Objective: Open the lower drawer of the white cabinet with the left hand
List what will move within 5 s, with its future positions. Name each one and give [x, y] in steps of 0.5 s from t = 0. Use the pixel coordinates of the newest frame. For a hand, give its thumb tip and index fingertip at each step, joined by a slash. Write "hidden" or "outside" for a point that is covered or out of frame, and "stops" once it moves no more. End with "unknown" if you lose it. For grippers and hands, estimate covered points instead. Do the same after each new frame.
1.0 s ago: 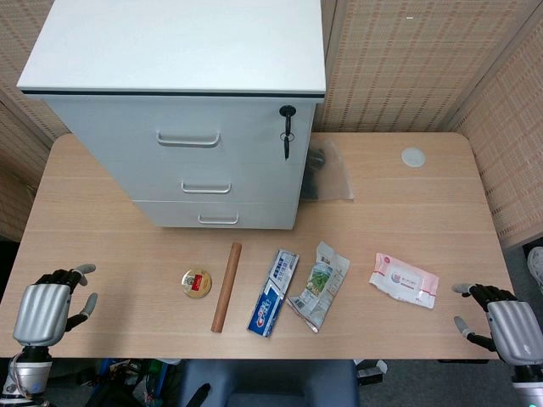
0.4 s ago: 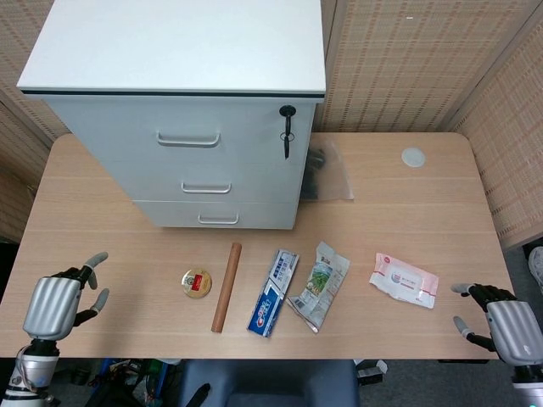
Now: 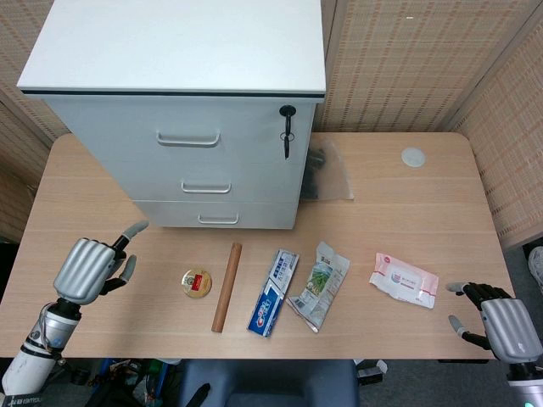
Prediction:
white middle cabinet drawer: [206, 182] [206, 182] [206, 182] [206, 182] [206, 186] [204, 191] [203, 196] [203, 201] [202, 205] [201, 210] [199, 215]
left robot hand: [134, 257]/[148, 223] [165, 231]/[191, 198] [188, 215]/[214, 187] [191, 210]/[215, 185] [190, 217]/[214, 192] [185, 226]/[210, 202] [182, 236]/[208, 211] [183, 247]/[209, 222] [184, 257]/[212, 232] [182, 268]/[212, 243] [175, 280]/[206, 253]

